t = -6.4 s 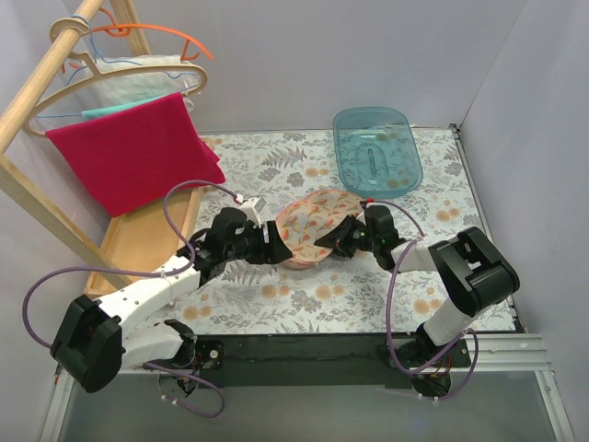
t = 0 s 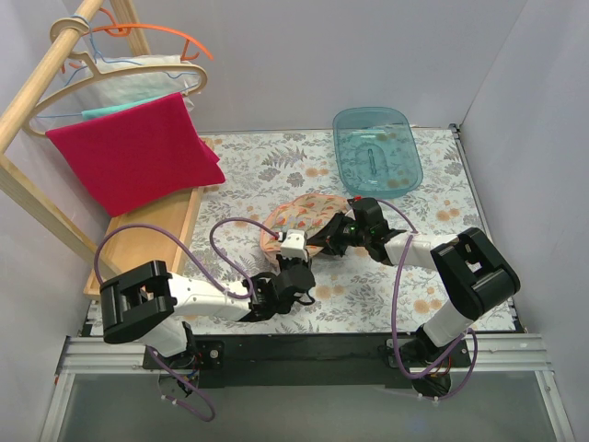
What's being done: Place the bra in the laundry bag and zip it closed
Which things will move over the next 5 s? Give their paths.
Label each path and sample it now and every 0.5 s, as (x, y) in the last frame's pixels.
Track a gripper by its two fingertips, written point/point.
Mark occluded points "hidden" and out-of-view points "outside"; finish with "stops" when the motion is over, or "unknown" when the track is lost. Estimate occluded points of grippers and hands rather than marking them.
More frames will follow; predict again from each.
left gripper: (292, 255)/(297, 255) (292, 254)/(297, 254) (292, 254)/(297, 254) (293, 252)/(299, 252) (294, 249)/(301, 250) (293, 248)/(298, 248) (288, 251)/(294, 251) (288, 258)/(293, 259) (299, 265)/(305, 269) (305, 269)/(310, 273) (297, 263)/(303, 264)
right gripper: (306, 241)/(311, 245) (306, 241)/(311, 245) (306, 240)/(311, 244) (306, 240)/(311, 243) (306, 239)/(311, 242) (306, 239)/(311, 242) (306, 241)/(311, 244) (308, 245)/(313, 248) (312, 249)/(316, 252) stops

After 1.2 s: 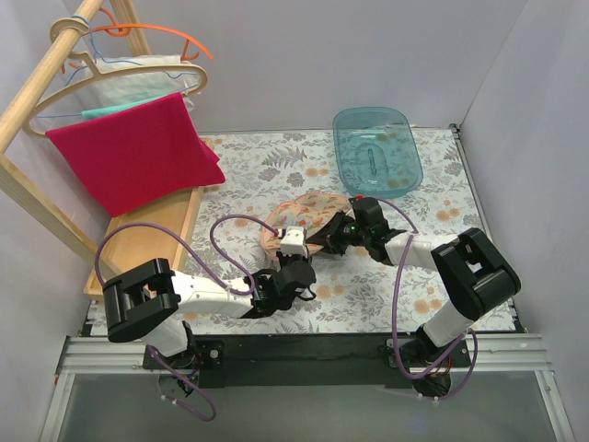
left gripper: (292, 253)/(297, 253) (294, 250)/(300, 251) (294, 248)/(300, 249) (291, 248)/(297, 248) (285, 254)/(290, 254) (293, 261)/(298, 264) (305, 269)/(310, 273) (301, 266)/(307, 269) (294, 260)/(299, 261) stops
right gripper: (306, 240)/(311, 244) (306, 239)/(311, 243) (306, 239)/(311, 242) (306, 239)/(310, 243) (307, 242)/(312, 246) (310, 246)/(314, 250) (313, 250)/(318, 253) stops

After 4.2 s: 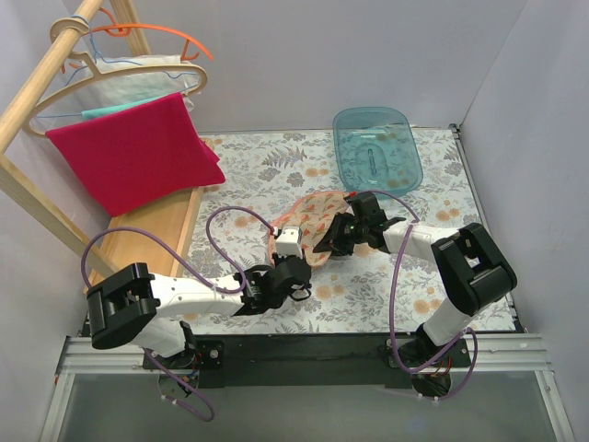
peach patterned mesh laundry bag: (314, 228) (315, 229) (316, 230) (318, 230) (319, 231) (319, 228) (319, 227) (319, 229) (328, 225) stops
left gripper: (291, 258)/(296, 258) (292, 261)/(298, 262) (293, 264)/(299, 265) (294, 267)/(300, 269) (294, 268)/(299, 270) (291, 263)/(297, 264) (297, 262)/(302, 262) (301, 267)/(307, 268) (276, 273)/(281, 273) (305, 267)/(311, 269) (320, 265)/(327, 267)
right gripper: (313, 250)/(318, 253) (314, 251)/(318, 254) (314, 252)/(319, 254) (315, 252)/(319, 255) (316, 253)/(321, 256) (319, 260)/(332, 275) (316, 264)/(323, 273) (317, 267)/(321, 272) (329, 258)/(333, 263) stops

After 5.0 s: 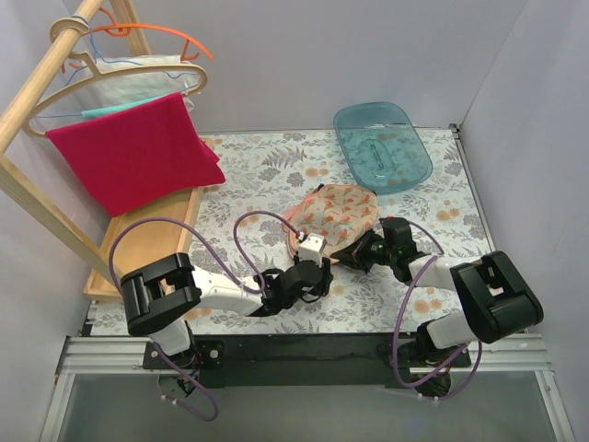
left gripper: (321, 265)/(328, 267) (317, 265)/(322, 266) (308, 266)/(313, 267) (308, 267)/(313, 268) (316, 265)/(321, 266) (317, 265)/(323, 265) (312, 266)/(318, 267) (320, 263)/(325, 264) (320, 260)/(326, 261) (325, 260)/(331, 261) (331, 261)/(336, 263)

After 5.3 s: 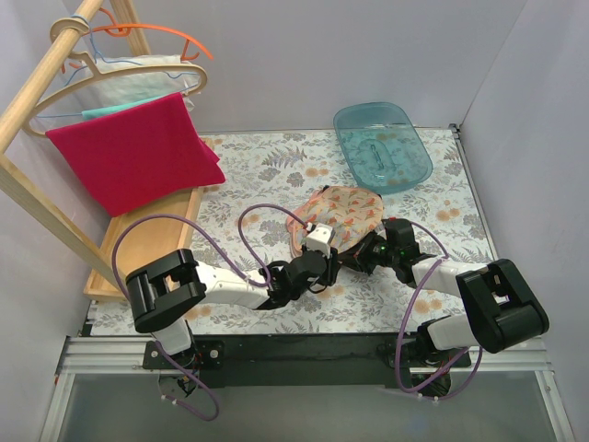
left gripper: (332, 262)/(338, 263) (322, 262)/(327, 266) (319, 262)/(327, 277) (326, 260)/(334, 274) (326, 261)/(333, 270) (326, 262)/(332, 267) (327, 262)/(333, 267) (328, 262)/(335, 267) (328, 260)/(335, 266) (324, 259)/(330, 262) (321, 261)/(327, 264)

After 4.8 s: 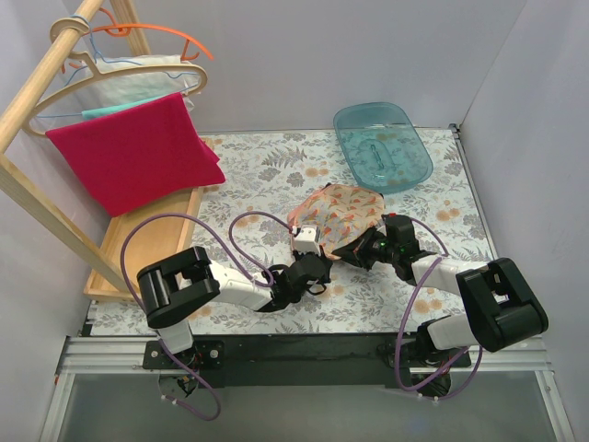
peach patterned mesh laundry bag: (335, 220) (333, 222) (329, 225) (326, 226) (325, 227) (326, 227) (327, 227) (329, 228) (328, 228) (326, 220) (325, 223)
left gripper: (324, 259)/(330, 262) (318, 262)/(323, 265) (304, 268)/(310, 270) (303, 268)/(309, 270) (304, 269)/(309, 271) (315, 271)/(320, 272) (321, 272)/(327, 273) (323, 275)/(328, 277) (304, 278)/(310, 279) (288, 272)/(294, 273) (323, 269)/(332, 272)
right gripper: (331, 252)/(335, 257) (330, 255)/(334, 260) (331, 260)/(336, 263) (332, 262)/(344, 271) (335, 262)/(352, 279) (341, 265)/(353, 287) (340, 264)/(349, 285) (341, 267)/(346, 273) (347, 265)/(350, 269) (349, 254)/(352, 257) (349, 258)/(352, 261)

